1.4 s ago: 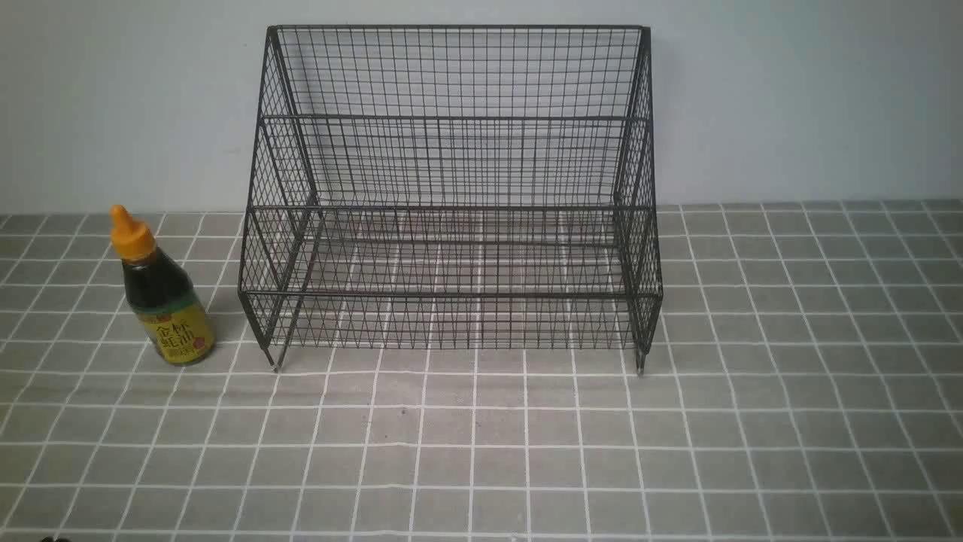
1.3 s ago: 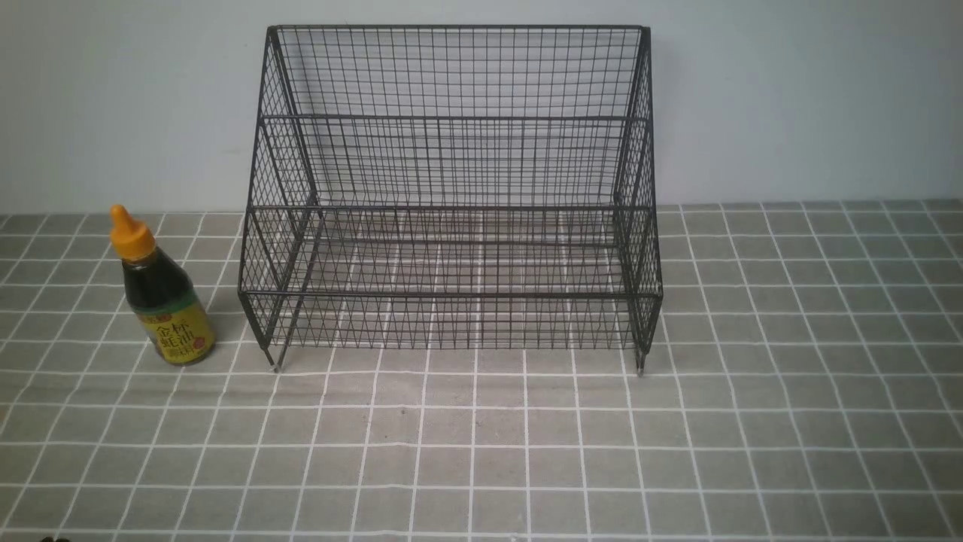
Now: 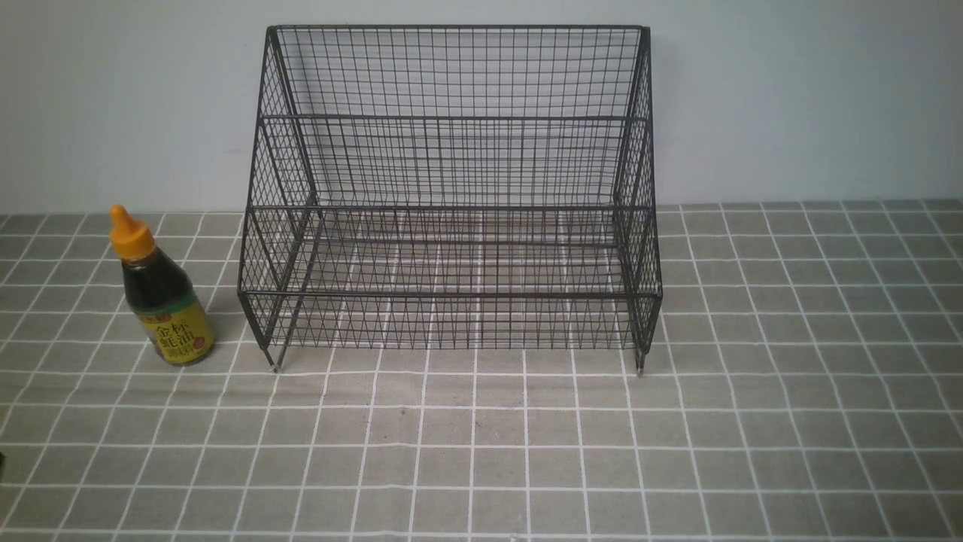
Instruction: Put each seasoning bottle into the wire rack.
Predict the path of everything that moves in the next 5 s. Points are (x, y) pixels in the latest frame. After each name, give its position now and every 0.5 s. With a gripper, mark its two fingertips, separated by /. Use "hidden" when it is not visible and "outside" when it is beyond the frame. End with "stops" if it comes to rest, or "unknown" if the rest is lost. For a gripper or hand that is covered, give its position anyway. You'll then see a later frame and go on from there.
dark sauce bottle with orange cap: (164, 295) (164, 295) (164, 295) (164, 295) (154, 300) (105, 190) (320, 163) (373, 265) stops
robot's left gripper: outside outside (3, 162)/(55, 154) (52, 171)/(123, 156) (115, 248)/(153, 240) (76, 116)/(120, 109) (309, 86)/(348, 88) (379, 207)/(411, 215) (362, 182)/(413, 198) (325, 140)/(340, 146) (110, 240)/(110, 240)

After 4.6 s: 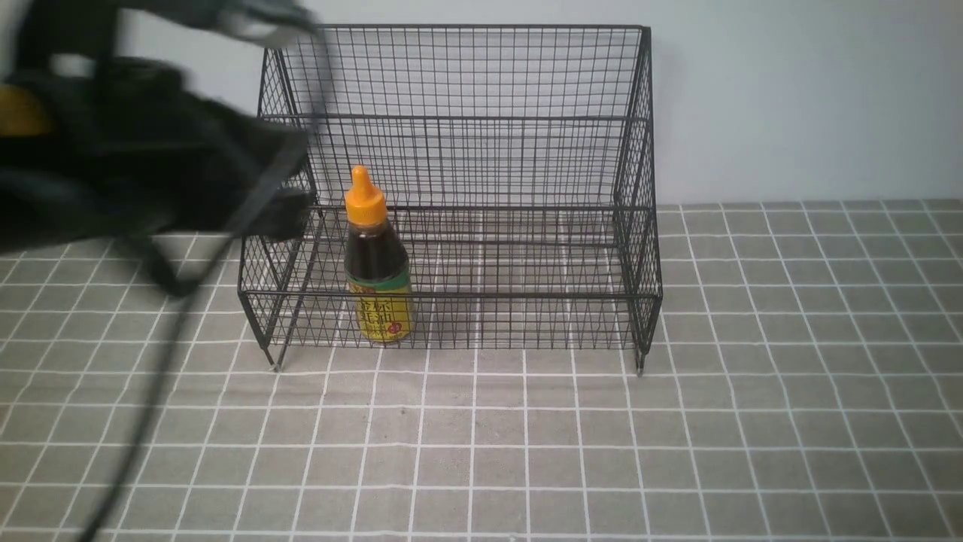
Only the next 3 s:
robot's left gripper: (306, 149)/(310, 151) (61, 253)/(61, 253) (10, 285)/(10, 285) (65, 527)/(65, 527) outside stops

